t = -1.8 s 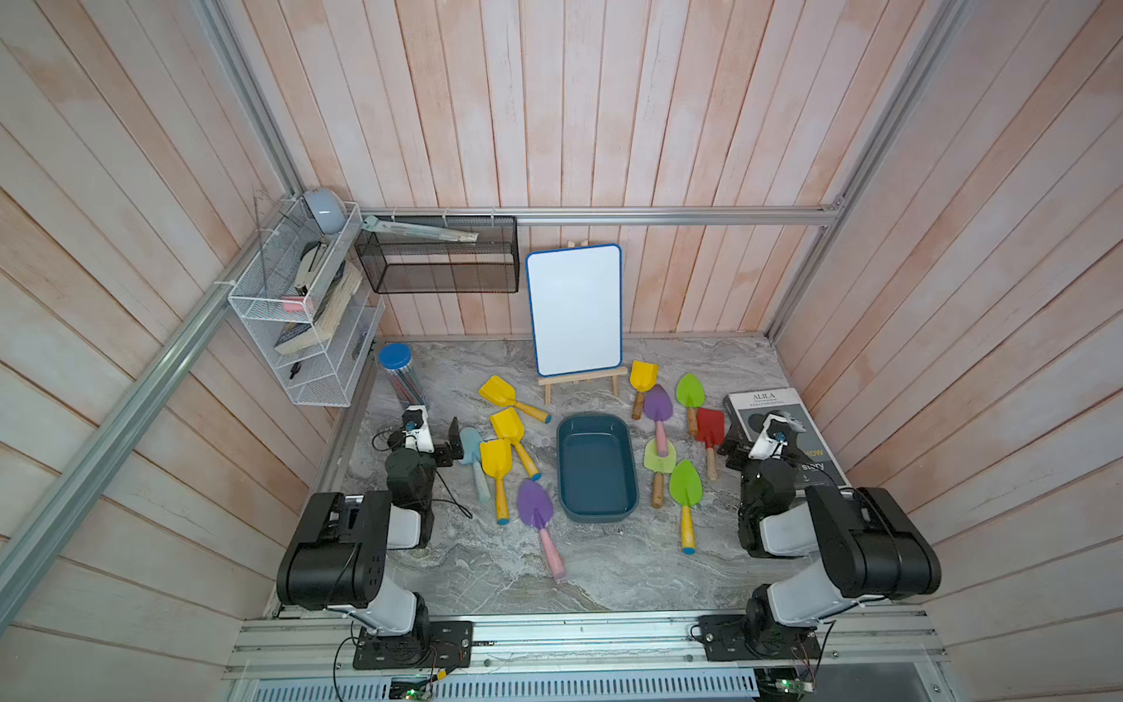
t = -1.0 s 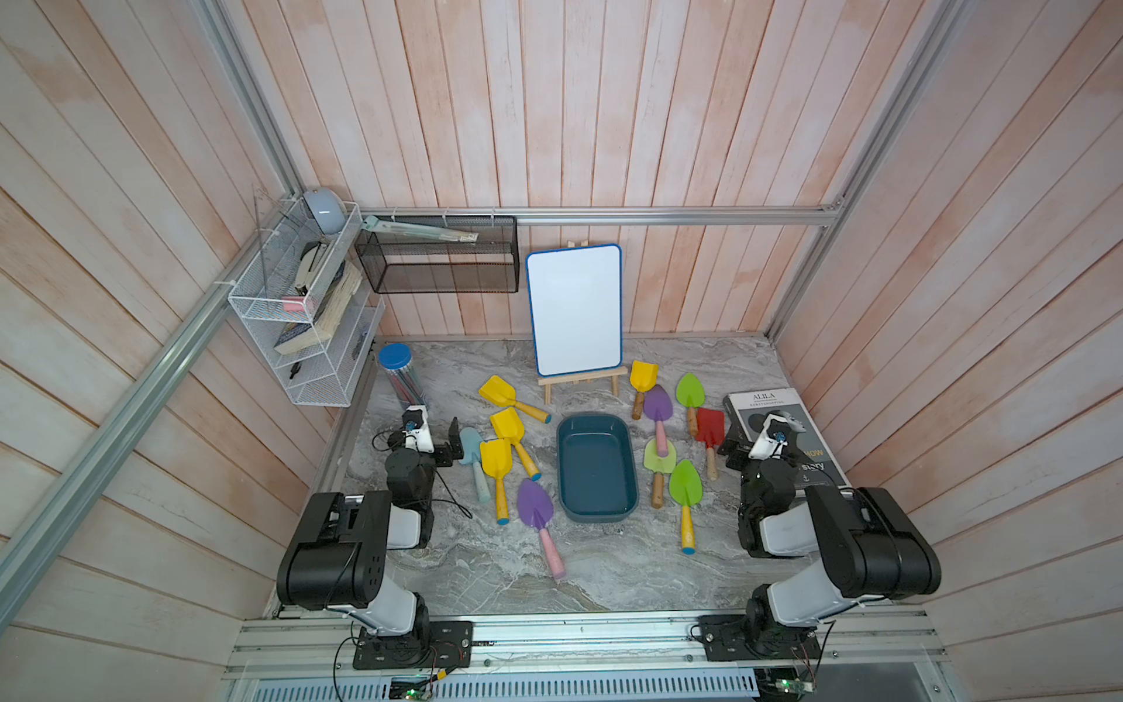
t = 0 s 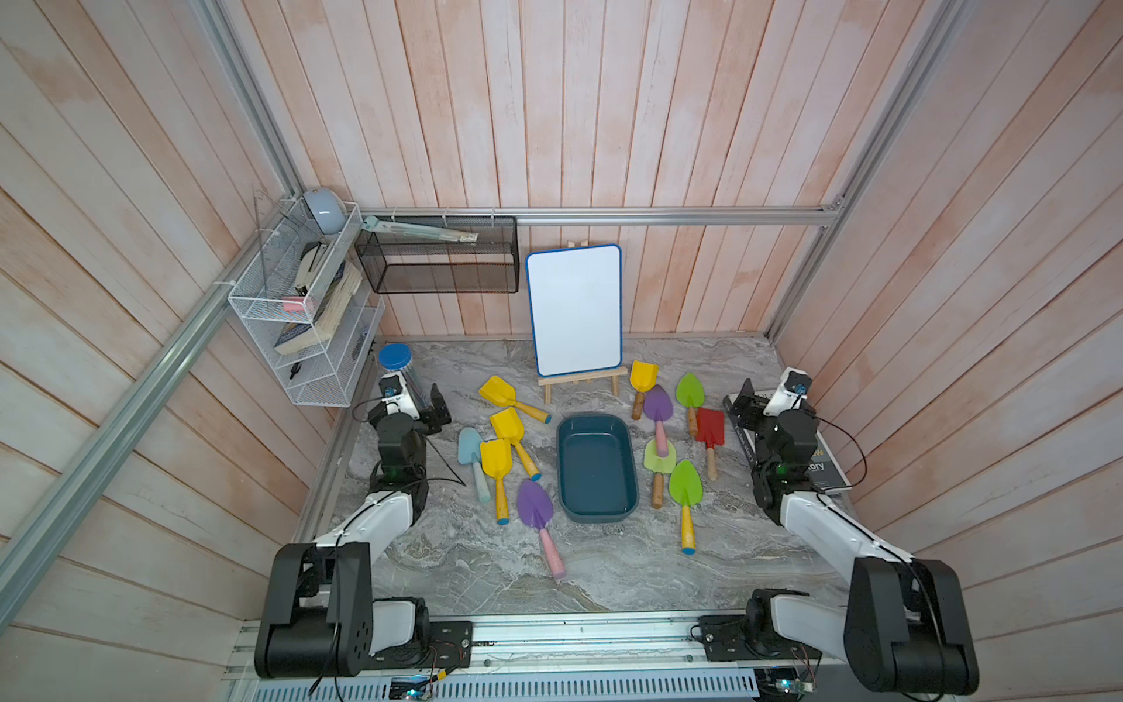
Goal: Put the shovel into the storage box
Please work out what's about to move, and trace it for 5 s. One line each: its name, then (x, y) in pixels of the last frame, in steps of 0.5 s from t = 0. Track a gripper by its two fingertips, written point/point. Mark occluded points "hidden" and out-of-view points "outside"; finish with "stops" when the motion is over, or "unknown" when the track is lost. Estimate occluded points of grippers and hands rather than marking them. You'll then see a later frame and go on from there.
yellow shovel with wooden handle: (642, 384) (642, 384) (642, 384) (642, 384) (642, 384) (639, 384) (642, 378) (658, 370) (614, 411) stops
robot's left gripper: (390, 397)/(435, 386) (450, 383)/(496, 376) (459, 407)/(506, 401) (462, 416)/(508, 411) (465, 419)/(511, 415) (466, 419)/(512, 415) (474, 421)/(519, 419) (490, 418)/(534, 419) (551, 406)/(569, 404) (575, 408)/(591, 406) (582, 409)/(596, 407)
robot's right gripper: (746, 381)/(789, 393) (680, 394)/(714, 399) (633, 382)/(656, 385) (623, 396)/(643, 399) (630, 406)/(647, 408) (633, 406)/(642, 407) (638, 404)/(647, 406) (655, 400)/(665, 401) (625, 448)/(634, 445) (618, 450)/(628, 447) (613, 445)/(623, 443)

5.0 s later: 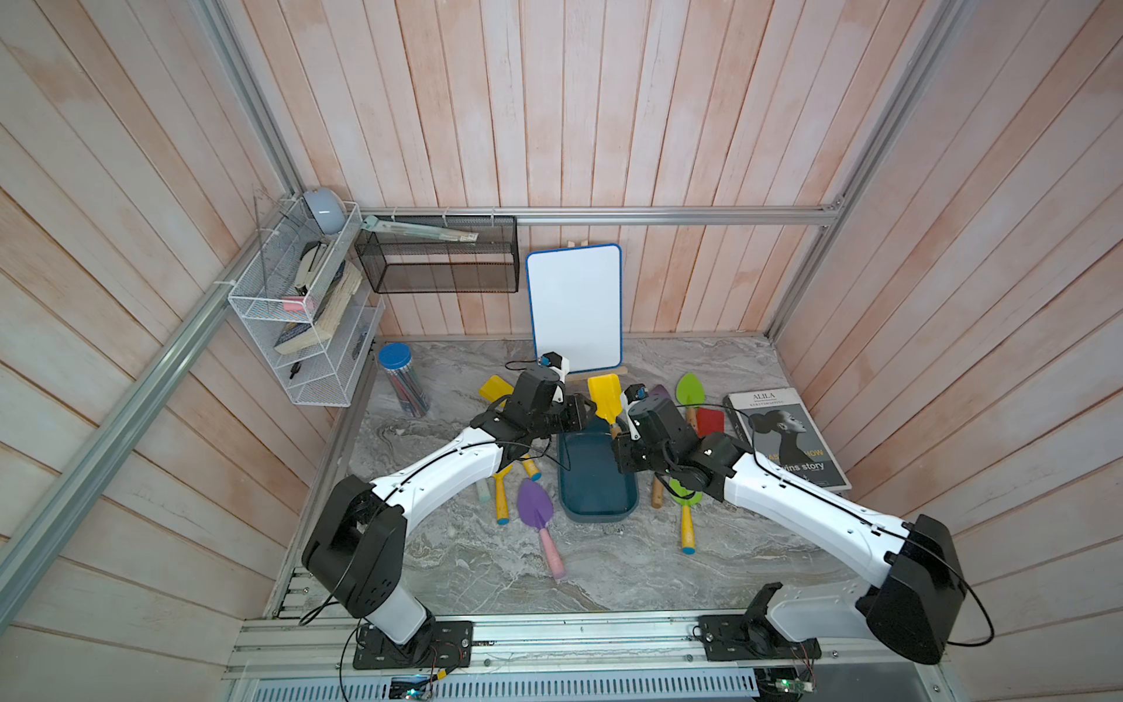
yellow shovel with wooden handle: (607, 409) (606, 410) (607, 413) (604, 429) (604, 452) (608, 464) stops
robot's left gripper: (582, 409)/(596, 407) (587, 405)/(594, 404) (593, 404)/(594, 403) (588, 416)/(589, 416) (589, 440)/(589, 440) (599, 445)/(600, 445) (597, 454)/(598, 454) (591, 457)/(605, 455) (585, 454)/(608, 452) (583, 429)/(614, 426) (581, 428)/(613, 426)
robot's right gripper: (613, 445)/(623, 443) (611, 448)/(621, 447) (610, 449)/(622, 447) (614, 439)/(645, 436) (629, 445)/(660, 444) (631, 449)/(661, 449) (631, 452)/(661, 451) (631, 454)/(661, 453) (637, 449)/(667, 450) (665, 445)/(692, 451) (652, 425)/(675, 430)

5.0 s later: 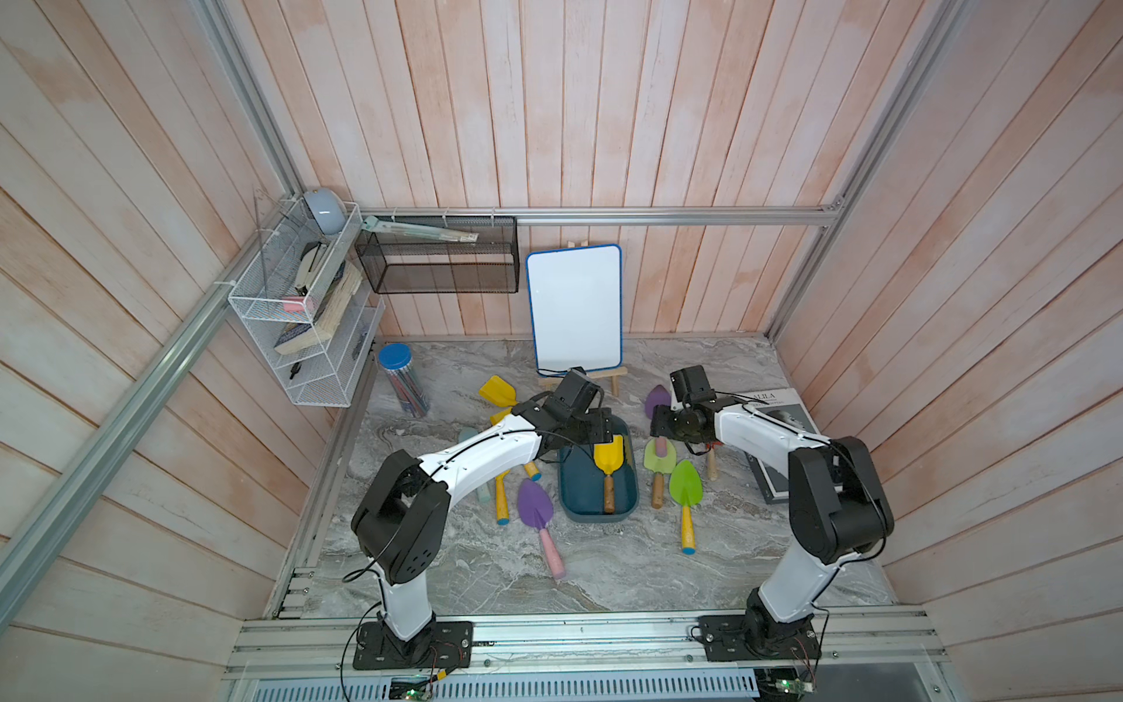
purple shovel with pink handle: (658, 414) (658, 414) (660, 414) (647, 413) (635, 411) (628, 413) (624, 417) (621, 425) (615, 433) (601, 439) (595, 448)
robot's left gripper: (581, 428)/(613, 426) (581, 427)/(614, 425) (582, 426)/(614, 424) (585, 425)/(617, 424) (597, 417)/(623, 416) (599, 412)/(618, 410) (607, 411)/(617, 409) (616, 412)/(616, 412) (605, 421)/(605, 420) (589, 427)/(590, 427) (586, 434)/(587, 434)
robot's right gripper: (652, 425)/(675, 430) (651, 435)/(668, 438) (655, 435)/(664, 437) (660, 428)/(670, 429) (638, 438)/(647, 437) (632, 444)/(641, 442) (629, 452)/(638, 451) (627, 453)/(636, 452) (623, 450)/(641, 448) stops

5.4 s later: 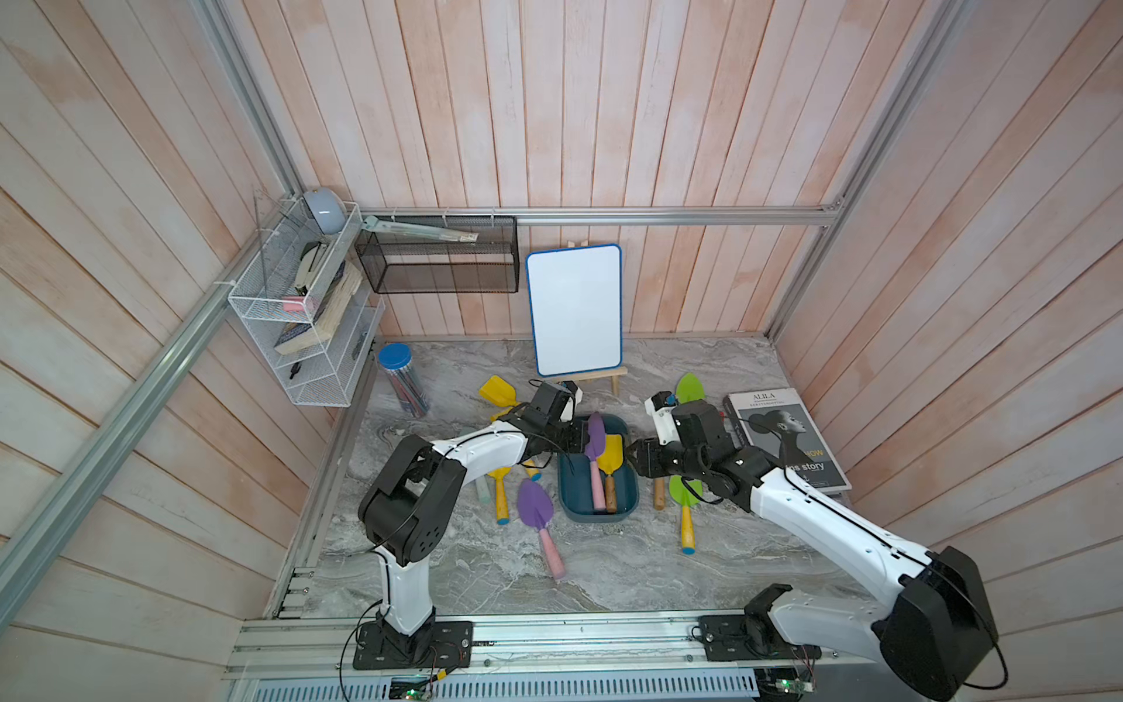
robot's left gripper: (588, 439)/(588, 439) (590, 445)/(591, 445) (591, 449)/(592, 449) (590, 447)/(600, 446) (587, 448)/(606, 446) (580, 447)/(604, 446) (577, 441)/(611, 440) (564, 435)/(601, 435) (544, 421)/(584, 420) (547, 422)/(588, 422) (572, 428)/(609, 430)
robot's right gripper: (625, 452)/(644, 450) (625, 453)/(644, 451) (625, 454)/(643, 452) (624, 454)/(642, 452) (624, 454)/(642, 451) (624, 454)/(642, 451) (624, 453)/(643, 451) (624, 454)/(642, 452) (640, 438)/(659, 440) (664, 432)/(683, 436) (665, 430)/(683, 433)

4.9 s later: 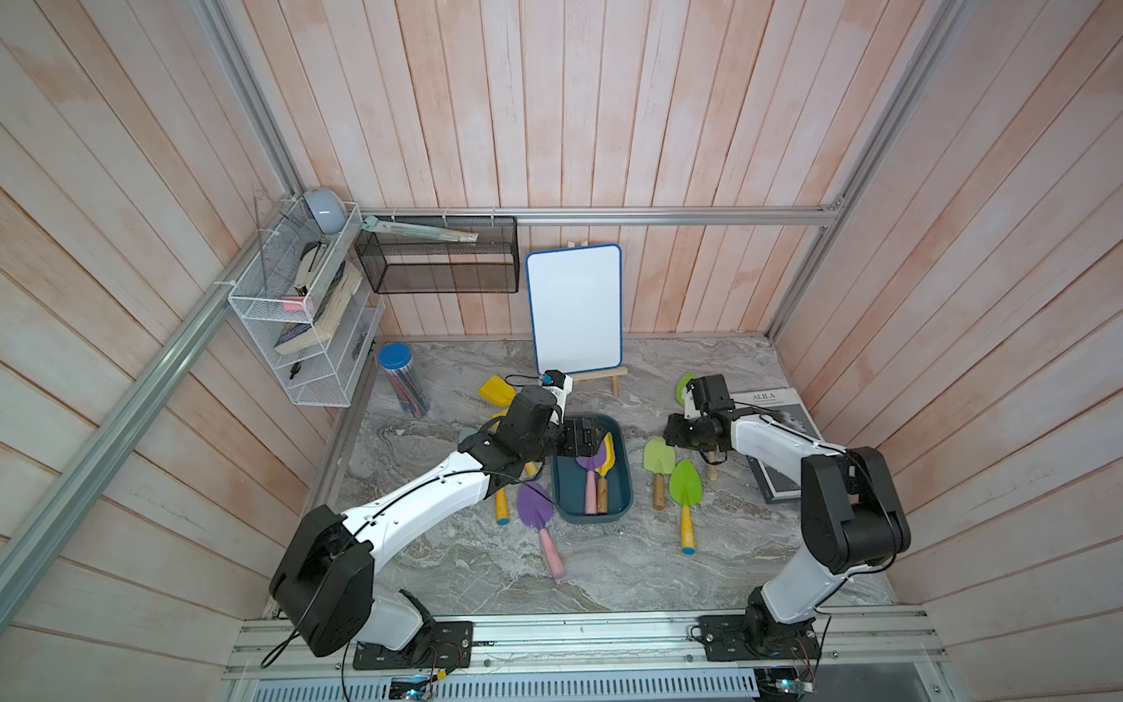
green shovel with wooden handle: (690, 398) (689, 399) (689, 400) (690, 400) (690, 400) (690, 399) (685, 394) (666, 393) (643, 404) (636, 408) (629, 413)
robot's left gripper: (570, 427)/(607, 429) (580, 426)/(616, 429) (579, 422)/(616, 425) (579, 423)/(615, 425) (579, 426)/(615, 427) (579, 426)/(615, 428) (579, 426)/(615, 428) (583, 425)/(618, 426) (591, 421)/(617, 420) (600, 419)/(620, 417) (607, 420)/(614, 419)
robot's right gripper: (664, 434)/(683, 438) (672, 431)/(690, 435) (673, 415)/(690, 418) (684, 407)/(701, 409) (684, 415)/(700, 417) (687, 420)/(696, 421) (686, 422)/(696, 423) (663, 423)/(672, 423) (645, 438)/(654, 438) (633, 448)/(642, 447) (626, 452)/(634, 451)

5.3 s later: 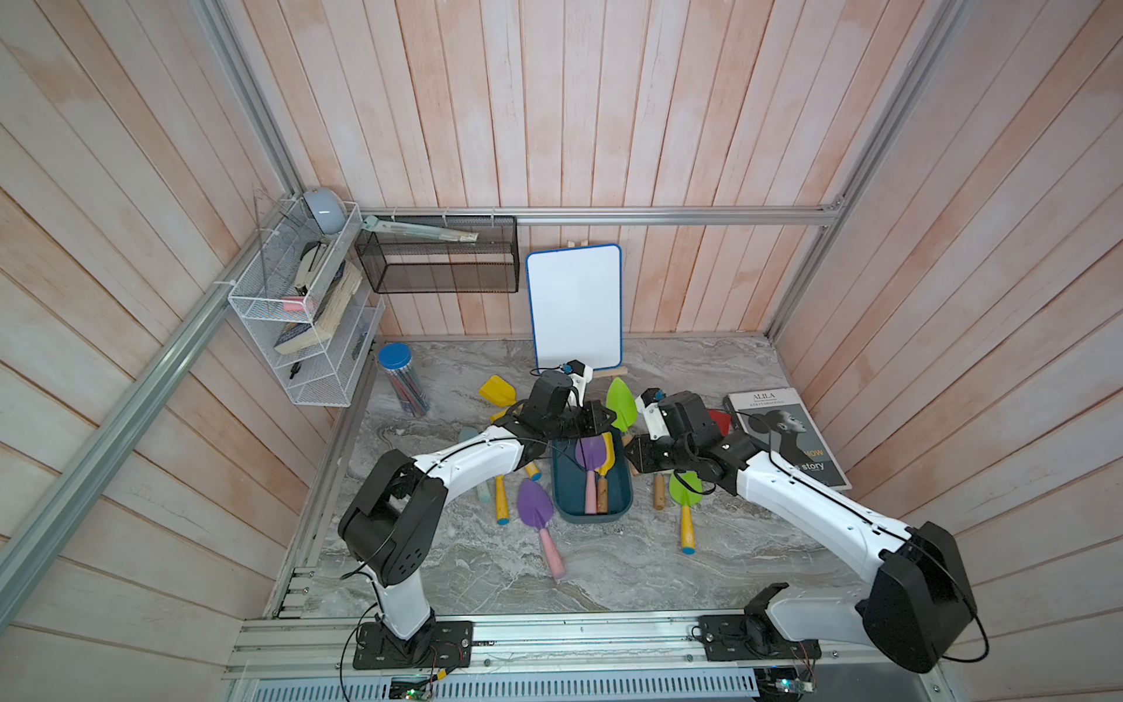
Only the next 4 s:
green shovel with wooden handle: (625, 416) (616, 422) (599, 430) (591, 444) (583, 452) stops
robot's left gripper: (613, 416)/(615, 416) (608, 419)/(609, 419) (586, 426)/(587, 426) (582, 439)/(583, 439) (574, 448)/(575, 448) (571, 451)/(573, 451) (575, 453)/(576, 453) (574, 448)/(591, 447) (570, 443)/(600, 442)

